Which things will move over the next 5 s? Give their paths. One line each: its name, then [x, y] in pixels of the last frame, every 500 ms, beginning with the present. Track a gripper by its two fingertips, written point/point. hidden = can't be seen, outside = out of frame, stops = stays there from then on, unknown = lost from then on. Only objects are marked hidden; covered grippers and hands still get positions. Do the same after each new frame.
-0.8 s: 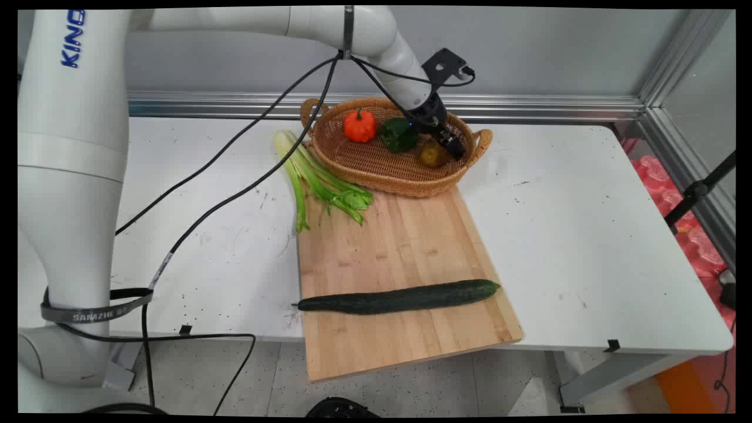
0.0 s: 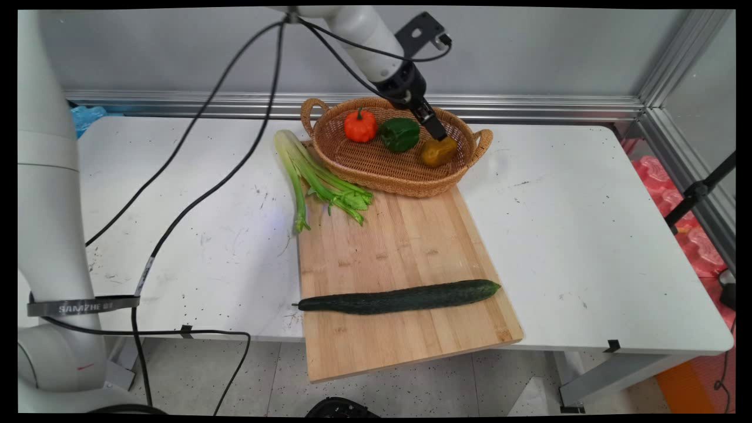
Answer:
black robot gripper: [443, 139]/[434, 121] [423, 135]/[414, 111] [402, 135]/[394, 103] [376, 142]/[371, 104] [345, 157]/[342, 115] [322, 182]/[325, 135] [327, 220]/[333, 168] [354, 259]/[359, 205] [384, 287]/[385, 233] [397, 309]/[397, 256] [407, 324]/[402, 273]

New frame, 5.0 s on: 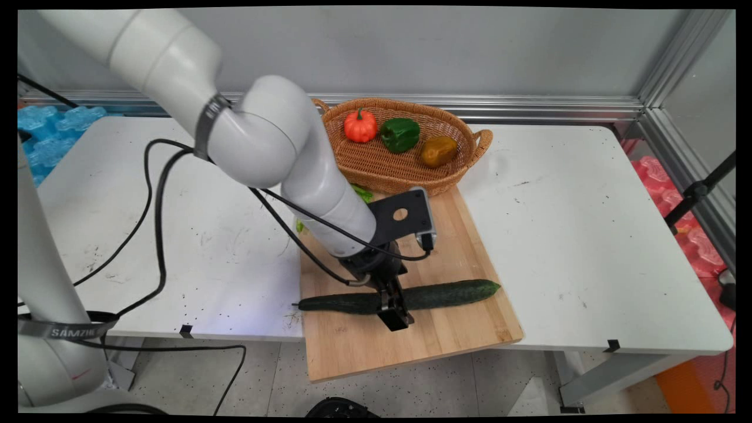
long green cucumber: [399, 298] [399, 298] [401, 300] [398, 282] [383, 243] [367, 202] [361, 169] [355, 135] [352, 107] [369, 119] [380, 135]
black robot gripper: [407, 324]/[402, 273] [407, 324]/[403, 281] [403, 314]/[401, 290] [401, 295]/[398, 274] [386, 257]/[384, 236] [371, 217]/[370, 196] [364, 183]/[363, 163] [357, 148]/[356, 130] [354, 119]/[353, 102] [370, 130]/[370, 114] [380, 146]/[380, 130]

